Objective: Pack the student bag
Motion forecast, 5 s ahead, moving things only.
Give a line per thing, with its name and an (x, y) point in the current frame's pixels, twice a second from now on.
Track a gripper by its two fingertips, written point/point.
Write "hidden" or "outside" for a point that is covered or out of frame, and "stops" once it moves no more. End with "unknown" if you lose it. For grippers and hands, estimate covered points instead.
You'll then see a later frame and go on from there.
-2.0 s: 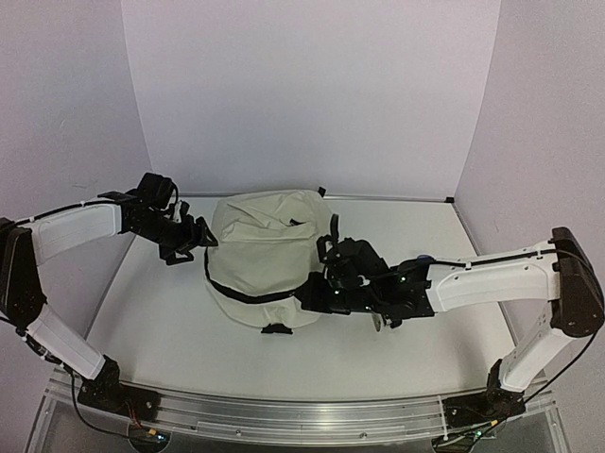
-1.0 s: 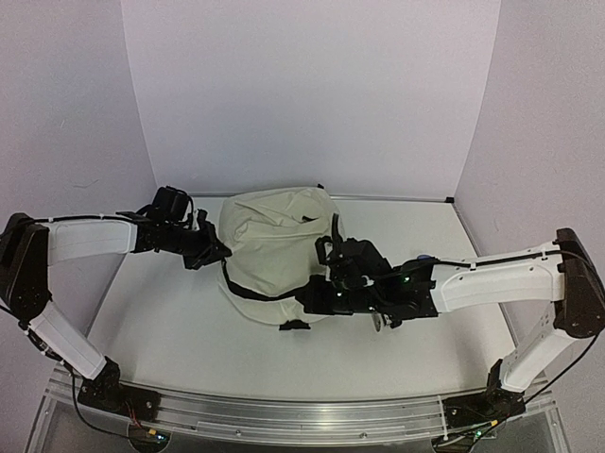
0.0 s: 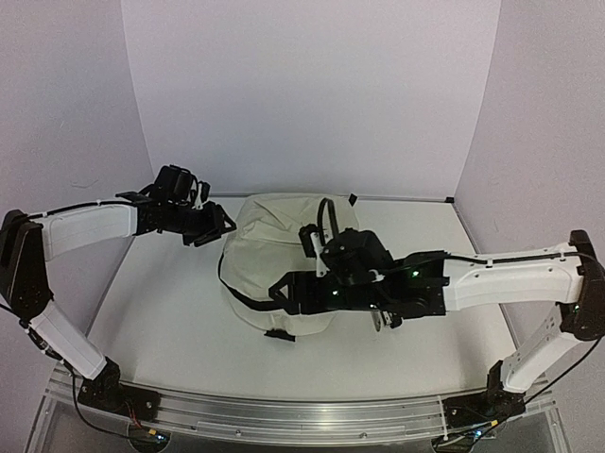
cream backpack: (288, 262) (288, 262) (288, 262) (288, 262) (290, 262) (292, 257) (297, 254) (302, 254) stops
robot's left gripper: (221, 235)/(235, 228) (225, 235)/(251, 234) (266, 286)/(284, 291) (277, 294)/(282, 295) (281, 294)/(281, 294) (276, 285)/(276, 285) (273, 280)/(273, 280) (261, 276)/(262, 276) (253, 274)/(253, 274) stops
robot's right gripper: (272, 292)/(298, 290) (329, 258)/(360, 264) (328, 275)/(354, 285) (322, 280)/(343, 289) (330, 283)/(330, 283) (338, 273)/(338, 274) (347, 267)/(348, 267) (363, 264)/(363, 264) (359, 247)/(375, 255) (293, 254)/(313, 240) (277, 299)/(288, 283)

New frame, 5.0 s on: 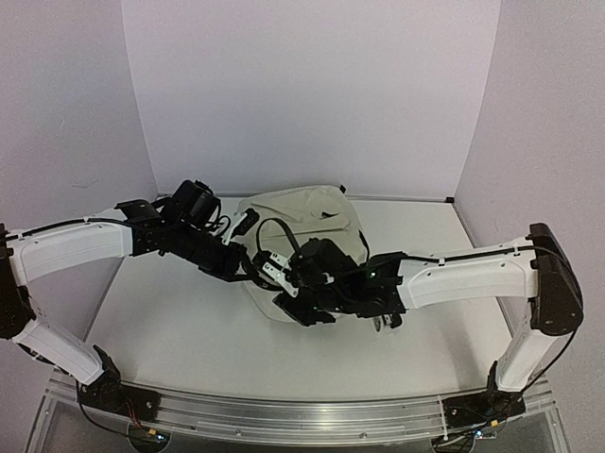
robot's left gripper: (256, 276)/(256, 276) (250, 272)/(251, 272) (237, 261)/(237, 261) (229, 251)/(229, 251) (222, 246)/(222, 246) (224, 238)/(225, 238) (224, 232)/(229, 230) (210, 216)/(229, 203) (221, 218)/(241, 204) (236, 218)/(245, 210) (234, 220)/(235, 220)
robot's right gripper: (277, 300)/(288, 283) (286, 290)/(287, 289) (291, 287)/(291, 286) (291, 284)/(291, 284) (292, 288)/(293, 288) (293, 293)/(293, 293) (291, 303)/(307, 287) (329, 228)/(367, 222) (344, 254)/(371, 259) (351, 269)/(362, 272) (360, 266)/(360, 266)

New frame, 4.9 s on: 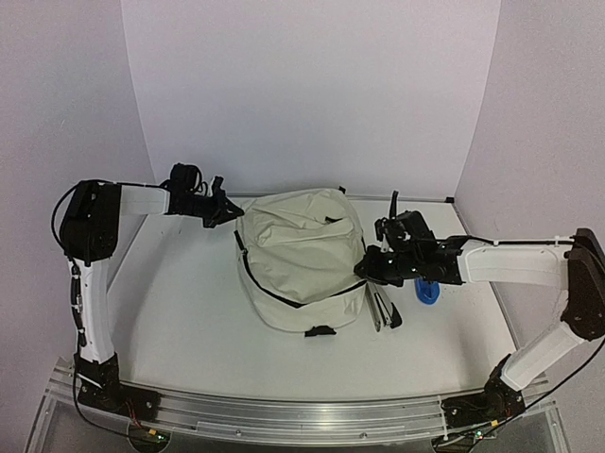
cream backpack: (301, 260) (287, 261) (281, 263) (278, 264) (277, 264) (277, 267) (279, 272) stops
robot's left gripper: (242, 214)/(242, 214) (210, 237)/(210, 237) (183, 261)/(201, 248) (196, 226)/(222, 214) (216, 229)/(221, 226) (209, 245)/(209, 245) (205, 281)/(213, 275) (206, 212)/(227, 203) (263, 226)/(276, 223) (271, 230)/(281, 228) (276, 229)/(277, 229)
robot's right gripper: (358, 269)/(359, 270) (353, 248)/(354, 248) (331, 215)/(355, 219) (350, 240)/(374, 247) (349, 261)/(359, 265) (353, 251)/(353, 251) (346, 239)/(346, 240) (350, 246)/(353, 247) (352, 226)/(367, 231) (353, 221)/(367, 227) (323, 228)/(337, 233)

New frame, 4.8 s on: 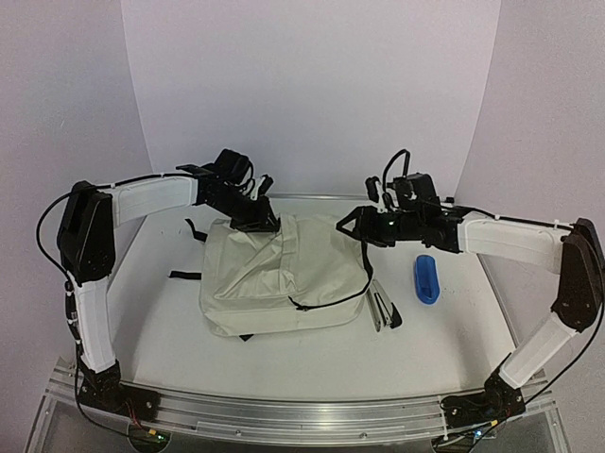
cream backpack: (282, 276) (282, 276) (282, 276) (282, 276) (282, 276) (282, 278) (282, 279) (281, 280) (281, 283) (281, 289) (281, 293)
robot's left gripper: (274, 229)/(278, 229) (277, 230)/(277, 230) (277, 232)/(278, 232) (274, 234)/(274, 234) (272, 241)/(272, 241) (276, 246)/(276, 246) (277, 249)/(278, 249) (275, 253)/(275, 252) (275, 254)/(275, 254) (272, 263)/(272, 263) (272, 265)/(273, 264)
robot's right gripper: (338, 227)/(352, 232) (299, 241)/(311, 245) (293, 241)/(295, 241) (294, 240)/(294, 240) (293, 240)/(293, 240) (281, 222)/(291, 225) (286, 226)/(286, 226) (285, 227)/(285, 227) (285, 226)/(285, 226) (287, 203)/(299, 207) (276, 236)/(294, 233)

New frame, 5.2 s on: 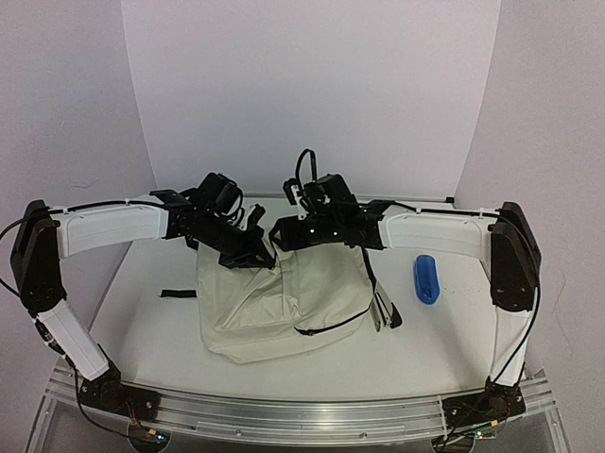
robot's left gripper: (272, 265)/(273, 265) (272, 265)/(273, 265) (272, 265)/(273, 265) (278, 269)/(278, 269) (283, 283)/(283, 283) (285, 300)/(285, 300) (287, 306)/(288, 305) (251, 276)/(273, 276) (225, 260)/(256, 254) (220, 262)/(253, 257) (227, 257)/(262, 256)
robot's right gripper: (272, 236)/(292, 232) (271, 230)/(287, 226) (273, 241)/(281, 239) (278, 231)/(278, 231) (284, 226)/(284, 226) (292, 225)/(292, 225) (291, 226)/(293, 226) (296, 212)/(318, 214) (288, 236)/(315, 236) (283, 255)/(311, 251) (300, 253)/(300, 253)

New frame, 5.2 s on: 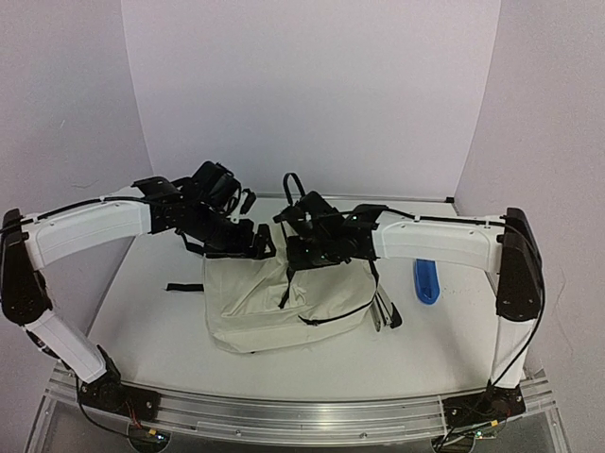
cream backpack: (285, 285) (285, 285) (285, 285) (285, 284) (285, 282) (285, 282) (285, 282) (283, 280) (280, 276) (271, 269) (270, 271)
robot's left gripper: (237, 253)/(273, 253) (270, 260)/(301, 264) (274, 264)/(285, 266) (275, 254)/(275, 254) (264, 237)/(264, 237) (257, 225)/(294, 231) (262, 238)/(279, 243) (268, 235)/(269, 235) (255, 229)/(256, 229) (249, 225)/(250, 225) (248, 226)/(249, 226)
robot's right gripper: (300, 255)/(300, 255) (304, 254)/(304, 254) (305, 253)/(305, 253) (307, 251)/(307, 251) (303, 248)/(303, 248) (302, 247)/(302, 247) (303, 248)/(303, 248) (307, 244)/(307, 244) (316, 218)/(347, 228) (367, 275)/(399, 286) (363, 304)/(396, 309)

